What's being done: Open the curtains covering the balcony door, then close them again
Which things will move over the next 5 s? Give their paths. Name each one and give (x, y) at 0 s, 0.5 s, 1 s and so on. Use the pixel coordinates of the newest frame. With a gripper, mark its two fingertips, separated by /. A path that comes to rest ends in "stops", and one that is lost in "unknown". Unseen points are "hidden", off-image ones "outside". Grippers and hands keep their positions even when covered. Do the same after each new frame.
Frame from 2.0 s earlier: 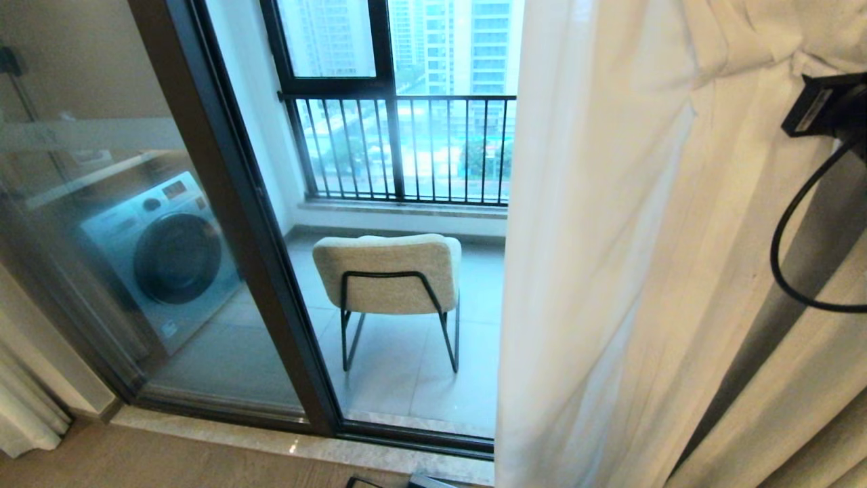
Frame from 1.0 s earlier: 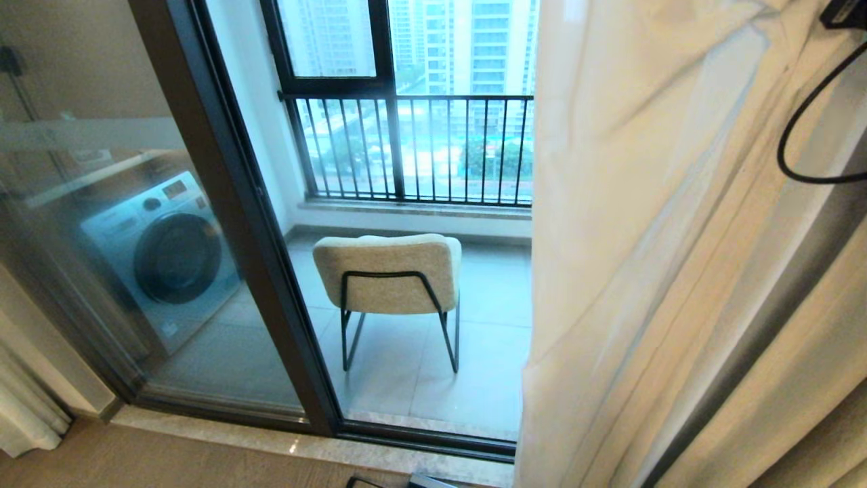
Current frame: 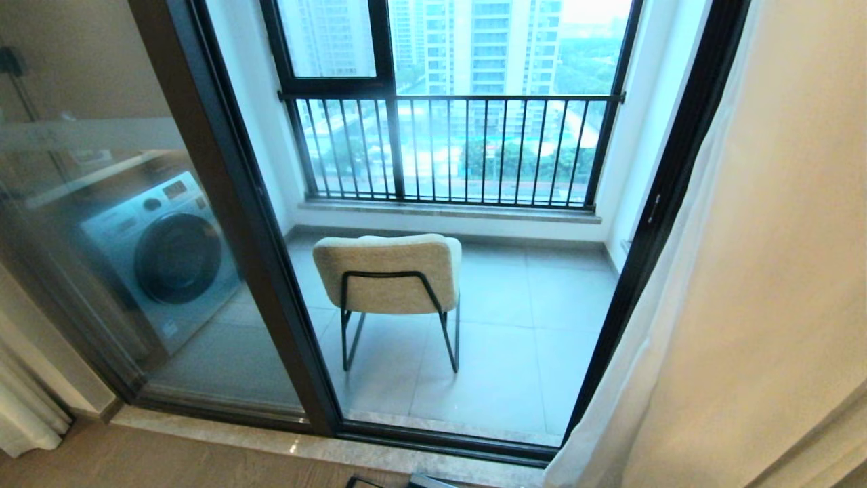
white sheer curtain: (765, 268) (777, 279) (786, 282) (792, 288) (806, 319) (805, 330) (781, 285) (752, 256) (727, 238) stops
beige heavy curtain: (843, 454) hidden hidden hidden hidden hidden hidden (822, 436) (815, 425) (808, 409) (803, 397)
robot's right gripper: outside outside outside outside outside outside outside outside outside outside (857, 73)/outside

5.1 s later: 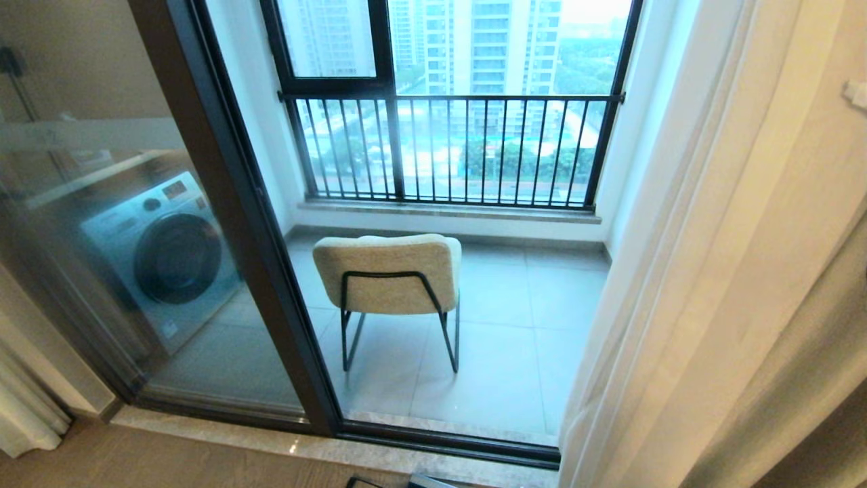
white sheer curtain: (726, 237) (709, 226) (713, 228) (707, 225) (702, 222) stops
beige heavy curtain: (802, 396) (792, 359) (788, 359) (786, 351) (784, 342) (780, 335) stops
robot's right gripper: (856, 75)/outside outside outside outside outside outside outside outside outside outside outside

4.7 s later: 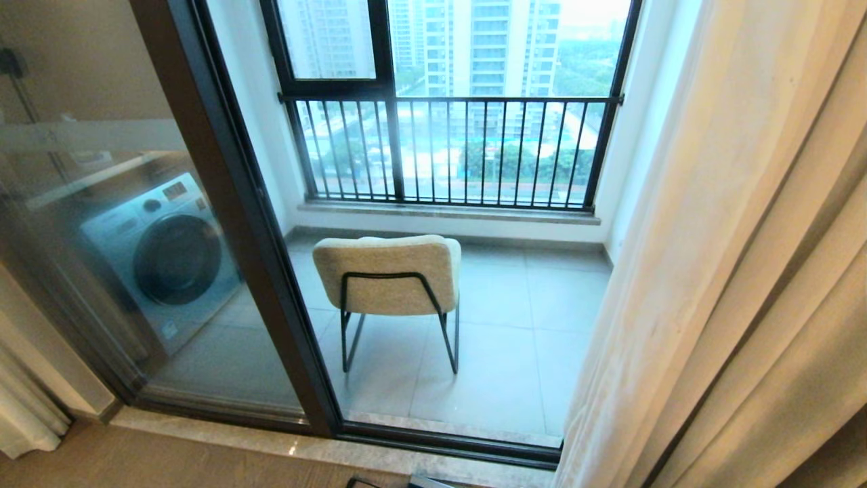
robot's right gripper: outside outside outside outside (837, 13)/outside (724, 35)/(798, 32) (667, 37)/(738, 33) (668, 41)/(741, 38) (692, 36)/(768, 31) (743, 24)/(781, 22) (795, 10)/(798, 10)

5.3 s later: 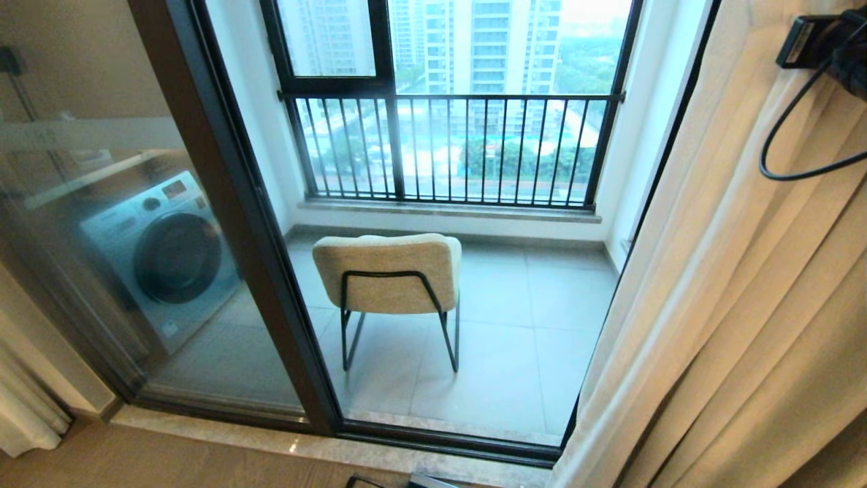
white sheer curtain: (700, 236) (704, 236) (704, 237) (711, 237) (725, 237) (739, 240) (752, 247) (760, 254) (764, 264) stops
beige heavy curtain: (778, 332) (783, 339) (787, 346) (790, 353) (793, 366) (800, 388) (809, 418) (823, 447) (840, 466) hidden hidden
robot's right gripper: (803, 7)/(807, 7) (803, 24)/(807, 24) (806, 27)/(809, 27) stops

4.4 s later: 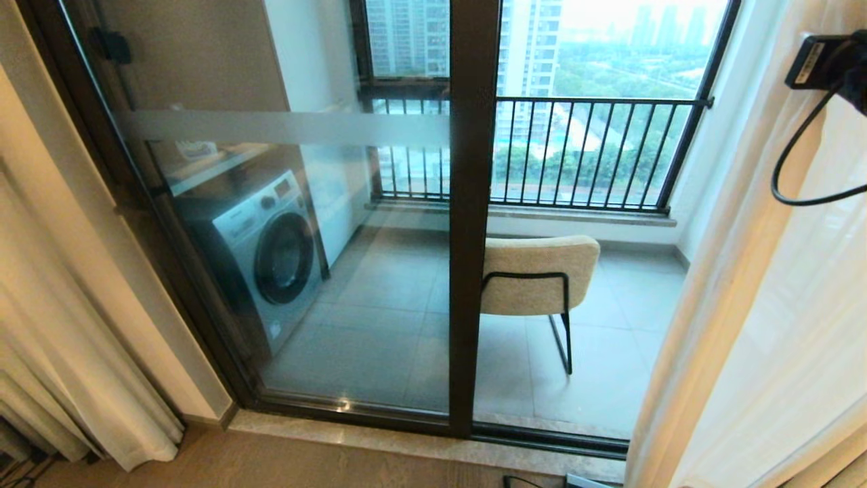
white sheer curtain: (771, 264) (769, 269) (767, 273) (769, 274) (767, 274) (762, 272) (742, 260) (706, 251) (668, 245) (638, 243) (620, 241)
robot's right gripper: (808, 32)/(811, 32) (808, 32)/(811, 32) (807, 34)/(810, 33) (805, 35)/(808, 35) (806, 34)/(809, 34) (797, 29)/(800, 29) (723, 22)/(726, 21) (600, 17)/(603, 16) (470, 58)/(473, 57) (400, 103)/(402, 102) (355, 122)/(358, 120)

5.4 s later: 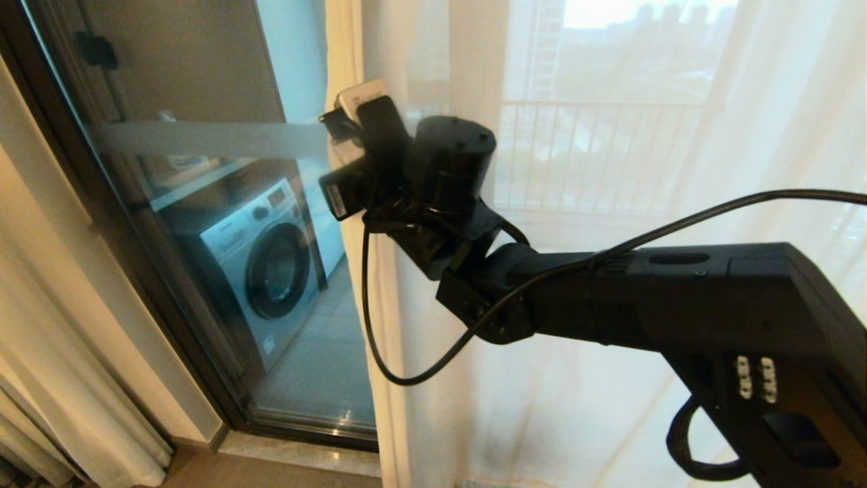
white sheer curtain: (610, 240) (606, 240) (612, 240) (628, 241) (648, 242) (658, 243) (652, 244) (643, 244) (639, 243) (640, 243) (646, 243)
robot's right gripper: (330, 142)/(333, 141) (323, 139)/(326, 138) (302, 115)/(355, 96) (305, 65)/(389, 38) (384, 51)/(466, 23) (557, 82)/(559, 81) (686, 158)/(689, 157) (805, 234)/(807, 233) outside outside outside

